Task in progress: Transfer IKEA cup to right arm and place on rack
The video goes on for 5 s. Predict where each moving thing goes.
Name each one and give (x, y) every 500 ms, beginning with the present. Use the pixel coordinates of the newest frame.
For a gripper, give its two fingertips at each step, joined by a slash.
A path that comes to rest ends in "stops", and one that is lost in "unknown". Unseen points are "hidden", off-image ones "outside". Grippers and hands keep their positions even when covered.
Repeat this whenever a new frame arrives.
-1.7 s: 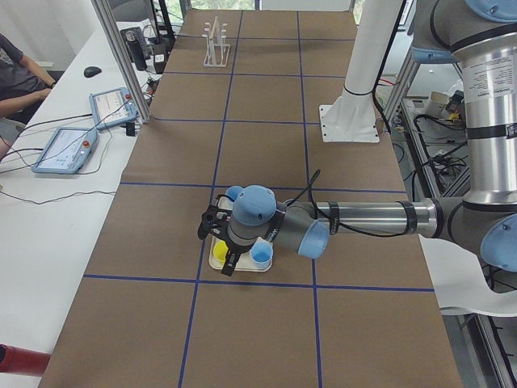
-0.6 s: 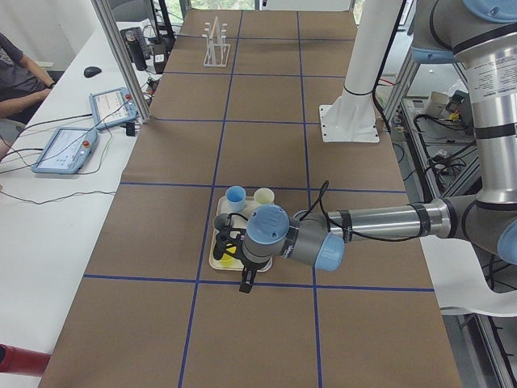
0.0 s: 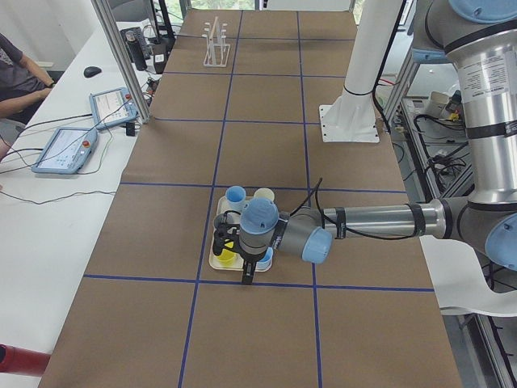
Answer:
light blue cup: (261, 255) (261, 255) (261, 255) (261, 255) hidden (242, 238) (237, 211) (230, 170) (222, 129) hidden hidden
robot's left gripper: (247, 278)/(252, 250) (248, 278)/(253, 252) (253, 281)/(259, 256) (260, 274)/(264, 257) (262, 255)/(262, 254) (248, 252)/(248, 251) (228, 215)/(228, 214) (219, 165)/(218, 165) (227, 130)/(226, 130) (241, 98)/(240, 97) (246, 72)/(246, 71)
robot's right gripper: (266, 10)/(266, 4) (266, 14)/(266, 8) (266, 17)/(266, 11) (266, 18)/(265, 12) (263, 19)/(263, 14) (254, 29)/(253, 25) (246, 40)/(247, 38) (247, 55)/(243, 54) (257, 70)/(250, 69) (274, 70)/(265, 74) (284, 53)/(276, 67)

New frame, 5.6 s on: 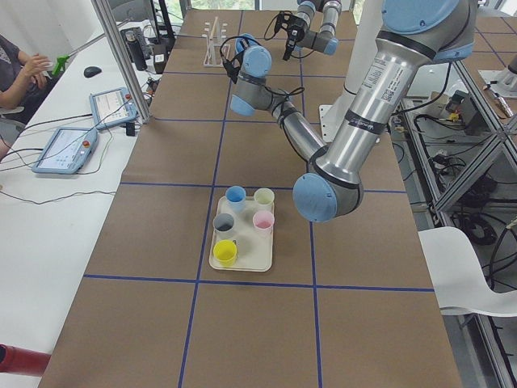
light blue cup: (246, 44) (249, 41) (254, 38) (262, 37) (270, 35) (275, 35) (276, 35) (278, 36) (272, 37) (266, 38) (258, 39)
robot's left gripper: (251, 56)/(251, 55) (255, 47)/(254, 47) (263, 47)/(262, 47) (272, 45)/(272, 45) (279, 43)/(279, 42) (283, 42)/(283, 42) (285, 42)/(285, 42) (286, 43)/(286, 42) (287, 44)/(283, 40) (277, 59)/(262, 40) (258, 82)/(247, 59)
robot's right gripper: (291, 41)/(284, 60) (288, 35)/(284, 55) (282, 25)/(279, 47) (280, 21)/(276, 44) (279, 21)/(275, 43) (278, 21)/(275, 43) (277, 22)/(274, 44) (276, 24)/(273, 43) (275, 25)/(273, 41) (271, 24)/(268, 40) (257, 30)/(255, 42)

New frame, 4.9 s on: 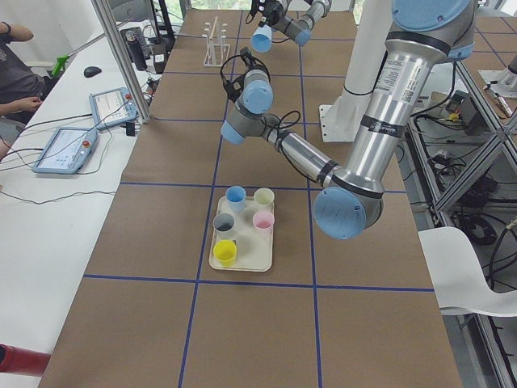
light blue cup: (261, 39) (242, 42) (237, 36) (235, 29) (233, 22) (231, 25) (228, 29) (226, 34) (225, 39) (225, 43) (225, 43)
robot's left gripper: (260, 77)/(249, 55) (244, 113)/(237, 88) (228, 151)/(225, 126) (212, 186)/(215, 161) (208, 207)/(213, 182) (210, 209)/(215, 185) (210, 209)/(215, 185) (211, 210)/(216, 186) (211, 209)/(217, 184) (217, 201)/(224, 176) (222, 196)/(229, 172)
robot's right gripper: (260, 28)/(257, 41) (241, 34)/(240, 42) (226, 16)/(224, 19) (225, 8)/(223, 6) (231, 18)/(229, 14) (230, 27)/(228, 22) (226, 29)/(224, 24) (223, 33)/(222, 28) (223, 38)/(220, 31) (220, 37)/(216, 30) (218, 36)/(213, 30)

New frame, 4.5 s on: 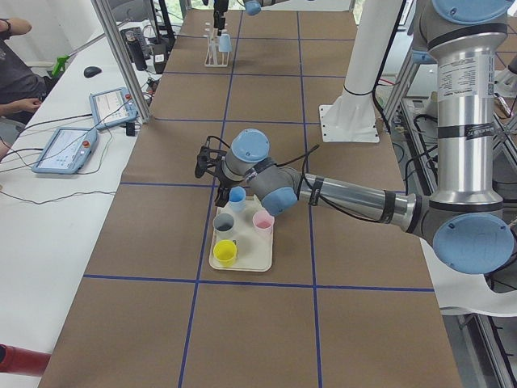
robot's left gripper: (217, 201)/(224, 176) (222, 196)/(229, 172) (223, 198)/(231, 174) (226, 206)/(234, 182) (239, 238)/(244, 213) (251, 250)/(254, 226) (261, 243)/(263, 221) (264, 242)/(266, 224) (268, 231)/(268, 229) (261, 225)/(261, 224) (253, 183)/(252, 182)
robot's right gripper: (220, 37)/(216, 30) (218, 36)/(213, 30) (224, 32)/(219, 28) (228, 29)/(224, 27) (232, 26)/(229, 24) (233, 20)/(231, 17) (233, 21)/(232, 17) (234, 22)/(233, 17) (234, 22)/(233, 18) (234, 21)/(233, 17) (234, 17)/(234, 14)

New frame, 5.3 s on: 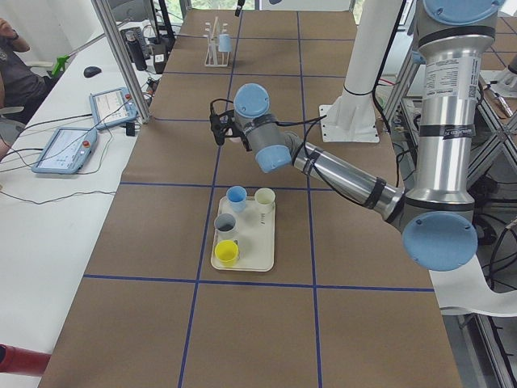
pink cup: (240, 134) (252, 100) (264, 66) (270, 46) (271, 41) (271, 37) (273, 32) (276, 28) (278, 24) stops
robot's left gripper: (244, 138)/(244, 137) (247, 88)/(247, 87) (267, 63)/(267, 63) (275, 50)/(275, 50) (276, 44)/(276, 44) (278, 44)/(278, 43) (281, 37)/(281, 37) (282, 33)/(281, 32) (284, 31)/(283, 31) stops
robot's right gripper: (237, 16)/(237, 18) (248, 16)/(246, 23) (255, 12)/(252, 24) (261, 10)/(259, 26) (261, 11)/(260, 29) (266, 12)/(265, 32) (269, 12)/(268, 33) (274, 9)/(273, 31) stops

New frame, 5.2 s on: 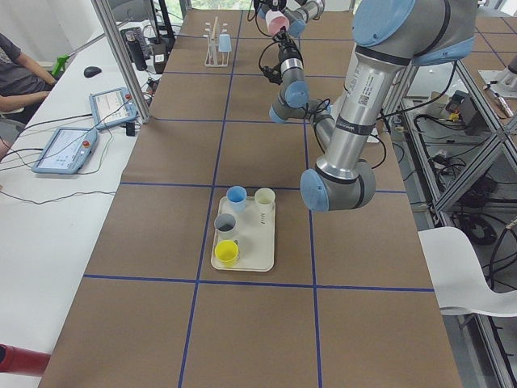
pink cup: (277, 22) (273, 21) (261, 22) (239, 22) (236, 15) (233, 7) (232, 4) (236, 6) (232, 14) (229, 19) (227, 23)
robot's left gripper: (284, 29)/(283, 29) (283, 32)/(279, 28) (270, 55)/(257, 40) (259, 85)/(250, 65) (238, 115)/(233, 90) (211, 150)/(211, 123) (190, 182)/(194, 155) (182, 208)/(189, 181) (185, 222)/(192, 196) stops
robot's right gripper: (274, 10)/(274, 30) (274, 11)/(274, 28) (260, 10)/(260, 26) (237, 17)/(236, 27) (228, 15)/(227, 17) (229, 4)/(228, 3) (234, 1)/outside (238, 6)/(236, 3) (233, 14)/(231, 10) (229, 21)/(228, 17) (227, 23)/(226, 19)

